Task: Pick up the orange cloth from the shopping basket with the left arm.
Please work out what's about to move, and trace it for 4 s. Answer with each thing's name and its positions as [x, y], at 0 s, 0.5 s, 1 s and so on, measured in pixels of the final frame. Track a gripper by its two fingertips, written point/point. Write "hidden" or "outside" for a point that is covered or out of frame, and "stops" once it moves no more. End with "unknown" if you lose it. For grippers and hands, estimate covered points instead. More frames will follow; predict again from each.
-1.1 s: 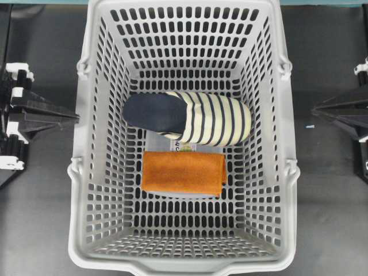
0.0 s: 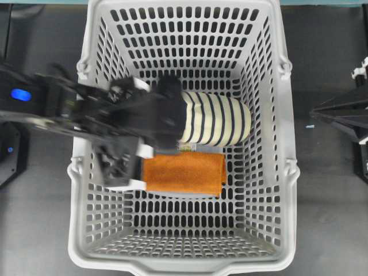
orange cloth: [183, 173] [183, 173] [182, 174] [192, 156] [202, 139] [200, 137] [198, 137] stops
robot's left gripper: [172, 144]/[172, 149] [191, 141]/[189, 185] [196, 151]/[194, 193] [192, 165]/[192, 175] [200, 128]/[199, 142] [192, 123]/[191, 138] stops

